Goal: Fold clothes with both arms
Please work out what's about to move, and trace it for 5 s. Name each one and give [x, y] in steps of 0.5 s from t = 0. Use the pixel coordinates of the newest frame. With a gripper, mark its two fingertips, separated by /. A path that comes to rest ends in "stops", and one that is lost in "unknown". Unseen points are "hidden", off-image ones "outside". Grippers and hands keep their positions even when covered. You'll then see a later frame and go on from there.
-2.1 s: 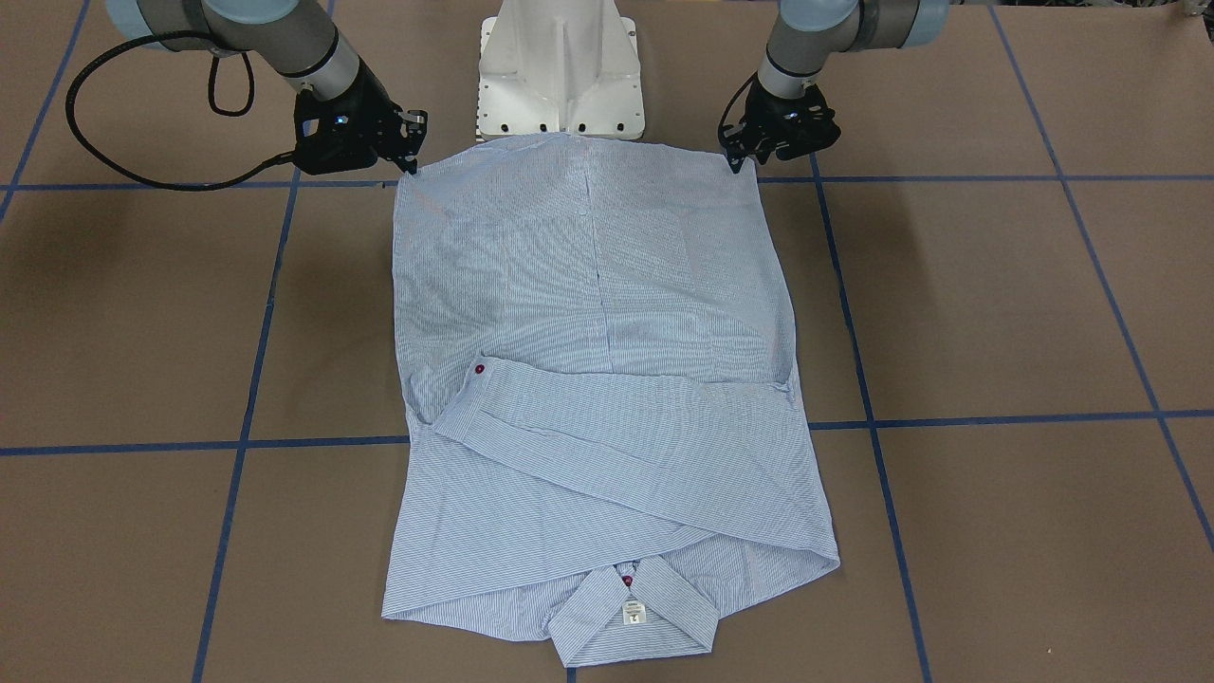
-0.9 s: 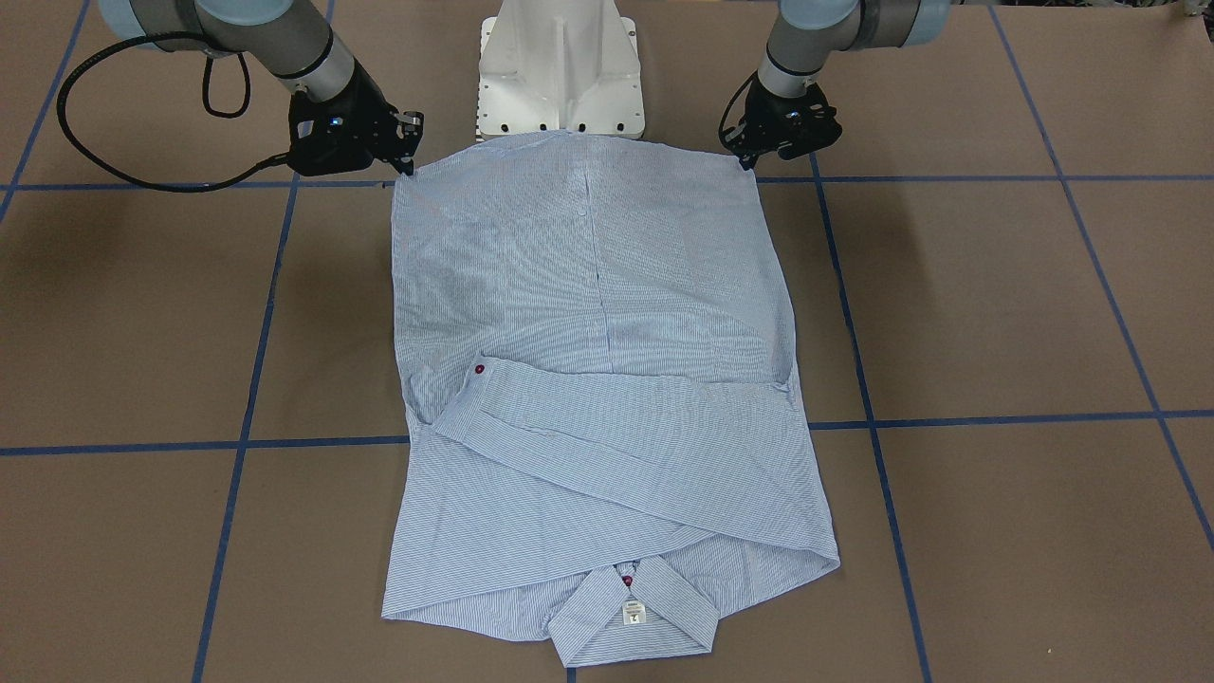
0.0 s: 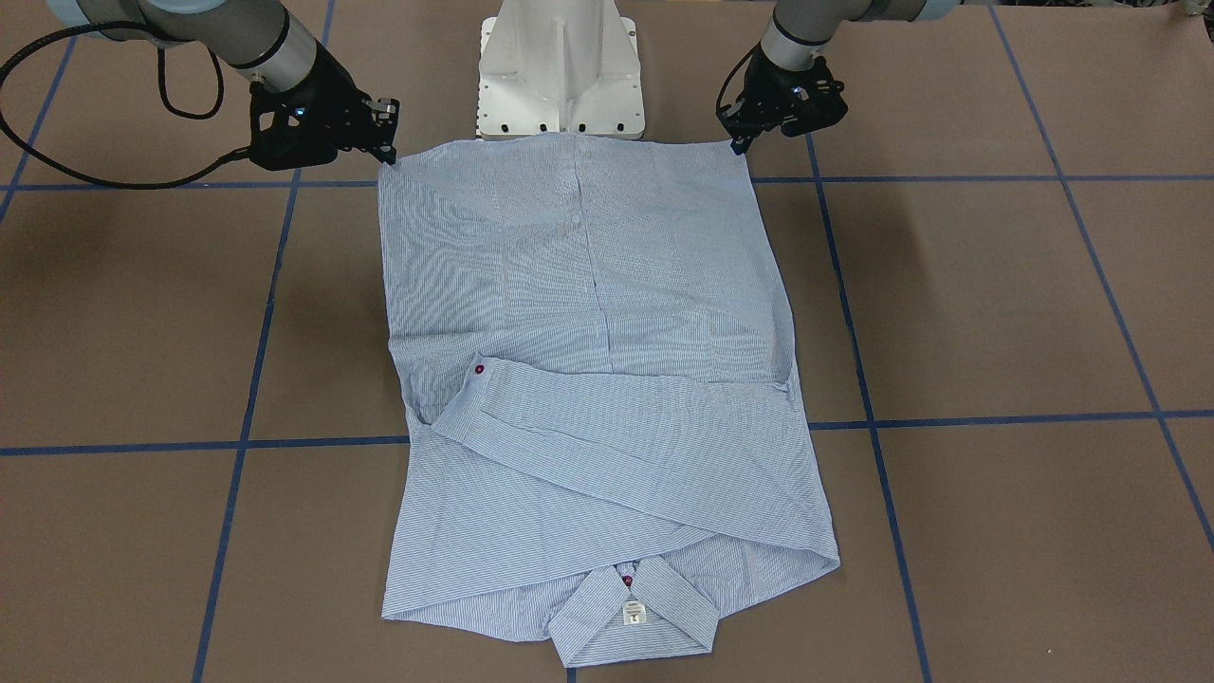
light blue striped shirt: [598, 393] [597, 389] [596, 386] [596, 384] [596, 387] [592, 382] [589, 378] [584, 368] [570, 337] [557, 306] [541, 278]
robot's left gripper: [735, 146]/[734, 146] [743, 139]/[742, 139] [765, 155]/[764, 156] [769, 158]/[769, 158] [769, 157]/[768, 157] [764, 155]/[764, 155] [757, 135]/[756, 135] [754, 114]/[753, 115] [752, 90]/[752, 90] [744, 52]/[743, 52] [736, 37]/[736, 38]
robot's right gripper: [389, 154]/[388, 154] [379, 140]/[378, 140] [377, 150]/[376, 150] [372, 160]/[371, 160] [368, 163]/[367, 163] [368, 163]/[367, 163] [364, 137]/[363, 137] [352, 114]/[351, 114] [341, 78]/[340, 78] [330, 44]/[329, 44] [302, 26]/[301, 26]

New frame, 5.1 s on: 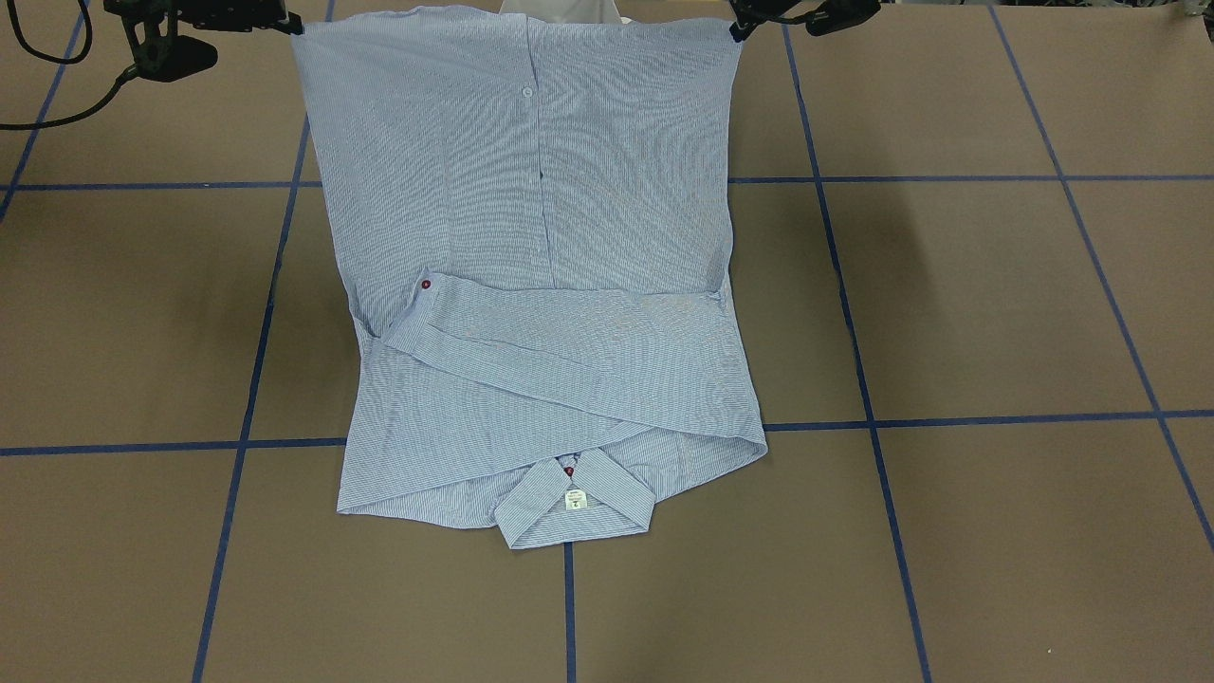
light blue striped shirt: [537, 271] [538, 284] [540, 296] [545, 332] [550, 376] [549, 384] [548, 389] stops
robot's left gripper: [736, 38]/[735, 38] [725, 49]/[724, 49] [732, 74]/[732, 74] [737, 134]/[737, 134] [755, 208]/[755, 208] [766, 260]/[765, 261] [773, 293]/[772, 293] [792, 334]/[791, 334] [789, 372]/[789, 372] [781, 401]/[780, 402] [785, 416]/[784, 416]
robot's right gripper: [300, 28]/[299, 28] [308, 62]/[307, 63] [314, 105]/[313, 106] [314, 174]/[313, 174] [315, 252]/[314, 252] [315, 312]/[314, 312] [311, 350]/[310, 350] [301, 384]/[300, 384] [306, 412]/[305, 412] [313, 428]/[312, 428] [313, 441]/[311, 441]

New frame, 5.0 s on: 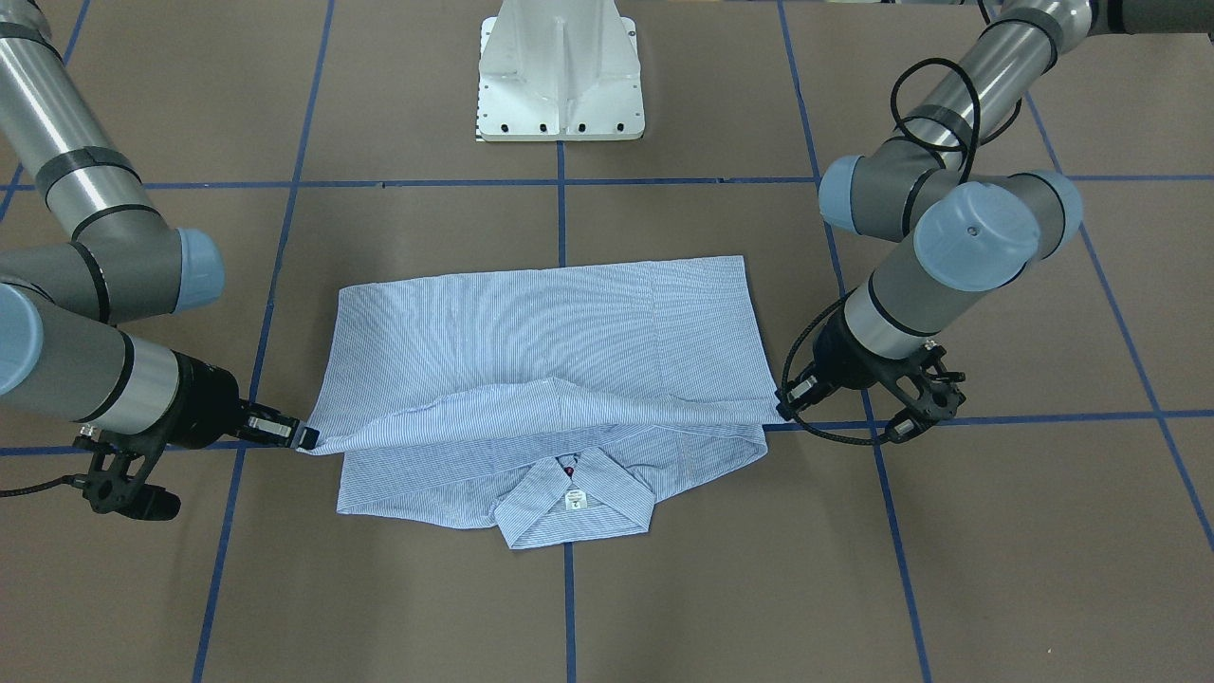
light blue striped shirt: [548, 395] [548, 395] [548, 395] [548, 395] [548, 395] [548, 395] [548, 395] [548, 395] [547, 393] [544, 387] [514, 341]
robot's left gripper: [785, 415]/[784, 415] [783, 422]/[782, 422] [781, 421]/[777, 423] [806, 381]/[757, 404] [807, 349]/[753, 371] stops
robot's right gripper: [313, 441]/[312, 440] [318, 449]/[316, 449] [335, 452]/[317, 447] [344, 435]/[289, 422] [355, 356]/[298, 351] [381, 314]/[325, 312] [380, 298]/[325, 296] [384, 293]/[330, 291] [374, 295]/[341, 294] [360, 280]/[359, 280] [346, 208]/[345, 208]

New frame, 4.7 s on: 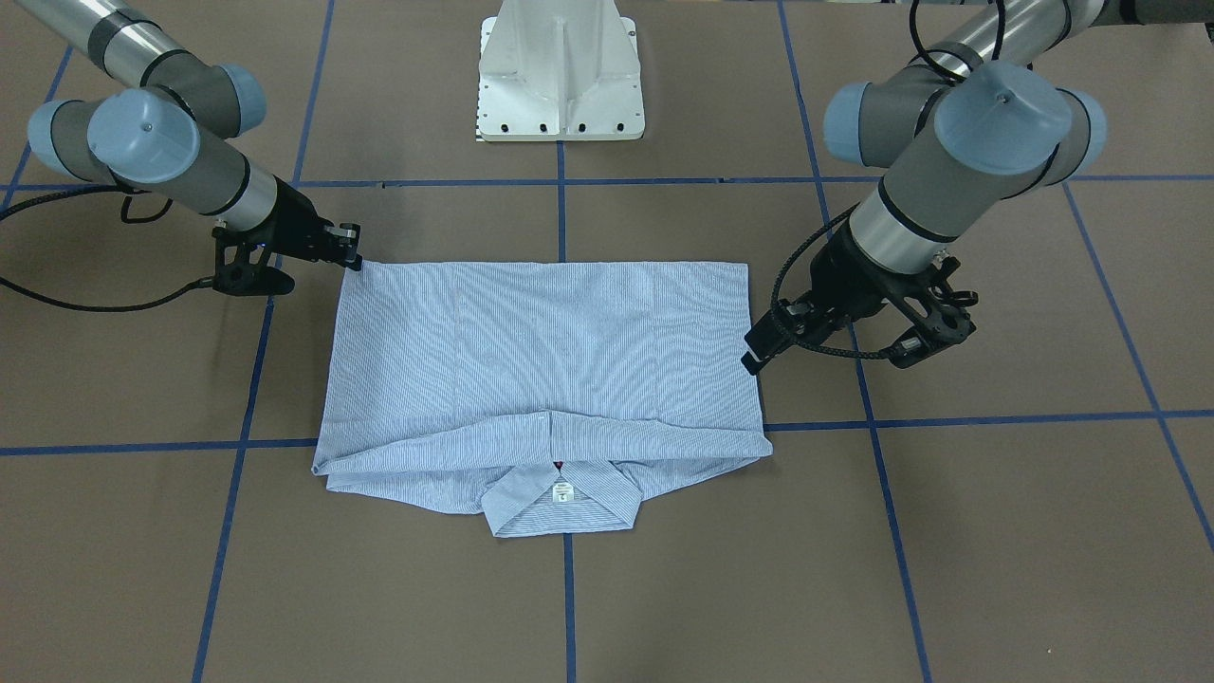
light blue striped shirt: [543, 385] [497, 313] [451, 241] stops
robot's left gripper: [804, 346]/[750, 367] [803, 342]/[748, 363] [805, 341]/[750, 362] [800, 337]/[744, 357] [723, 257]/[668, 270] [668, 209]/[620, 227] [672, 214]/[629, 234] [674, 217]/[638, 235] [666, 217]/[639, 229] [653, 222]/[649, 224] [649, 223]/[648, 223]
robot's right gripper: [357, 261]/[356, 262] [340, 164]/[339, 165] [349, 67]/[348, 67] [362, 66]/[338, 66] [360, 147]/[308, 152] [305, 196]/[253, 207] [298, 205]/[245, 217] stops

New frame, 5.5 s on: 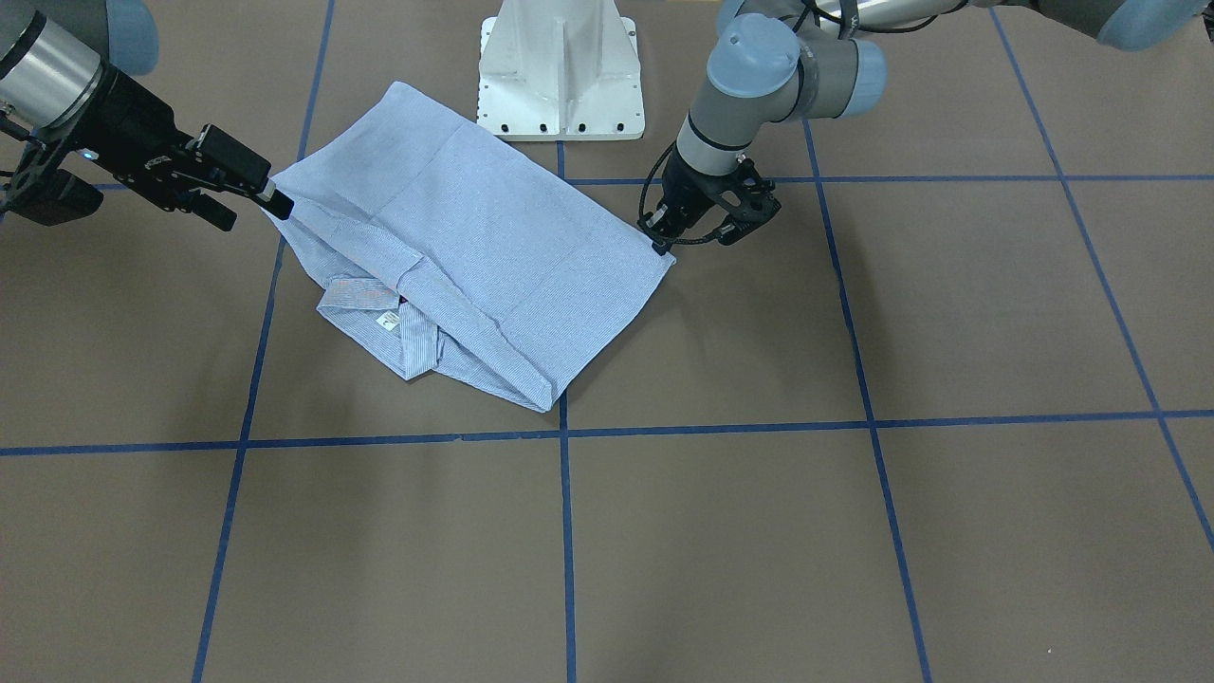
light blue striped shirt: [465, 249] [482, 287] [499, 325] [506, 351] [512, 378] [517, 394] stops
robot's left gripper: [661, 260]/[661, 260] [661, 345]/[661, 345] [654, 424]/[654, 424] [609, 492]/[608, 492] [624, 529]/[624, 529] [649, 536]/[633, 543] [709, 466]/[657, 488] [783, 363]/[724, 379] [816, 319]/[756, 331] stops
robot's right gripper: [288, 214]/[235, 225] [284, 216]/[232, 227] [283, 215]/[231, 227] [279, 217]/[226, 229] [274, 219]/[222, 230] [282, 219]/[229, 232] [330, 247]/[269, 263] [416, 266]/[346, 280] [478, 273]/[409, 285] [471, 283]/[407, 292] [463, 290]/[401, 298]

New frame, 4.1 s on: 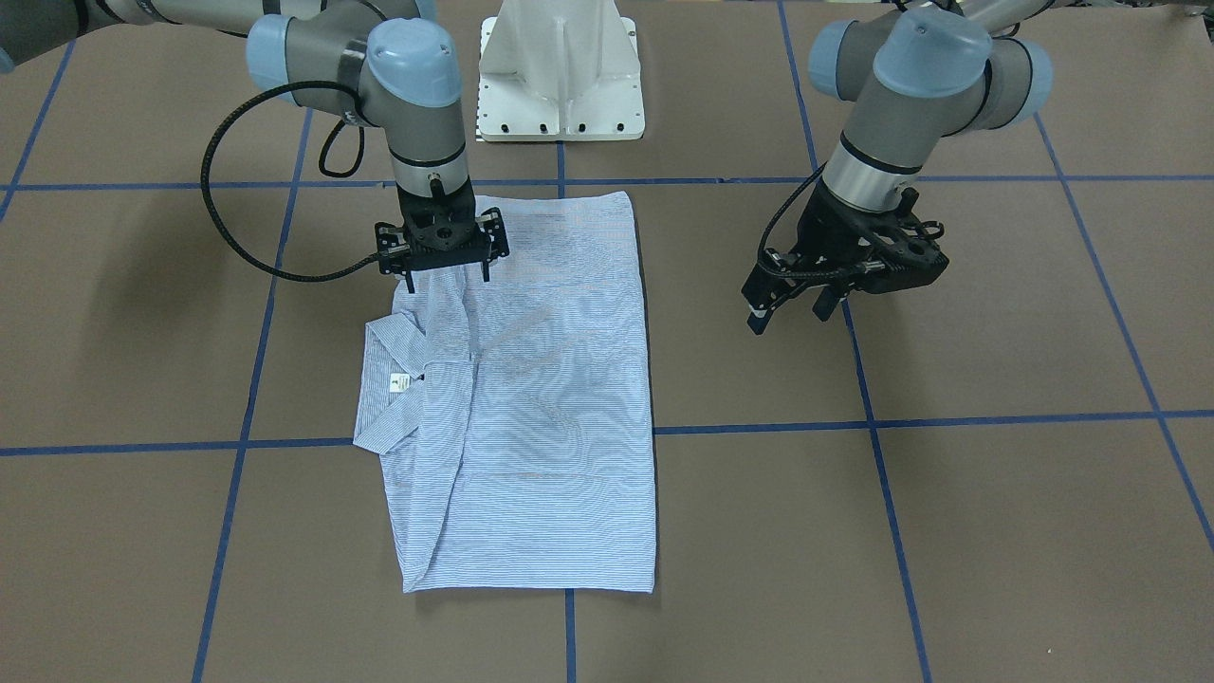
robot's left gripper: [816, 319]/[756, 330] [813, 318]/[753, 329] [810, 318]/[750, 328] [808, 317]/[748, 328] [807, 317]/[747, 328] [803, 316]/[743, 326] [801, 314]/[741, 324] [801, 313]/[740, 322] [734, 276]/[675, 281] [653, 206]/[603, 216] [633, 187]/[588, 199]
robot's right gripper: [481, 278]/[413, 289] [468, 284]/[404, 293] [463, 291]/[401, 299] [454, 294]/[391, 303] [440, 296]/[375, 305] [400, 304]/[333, 312] [370, 296]/[300, 304] [396, 296]/[325, 308] [411, 251]/[339, 265] [413, 213]/[340, 226] [410, 193]/[337, 206]

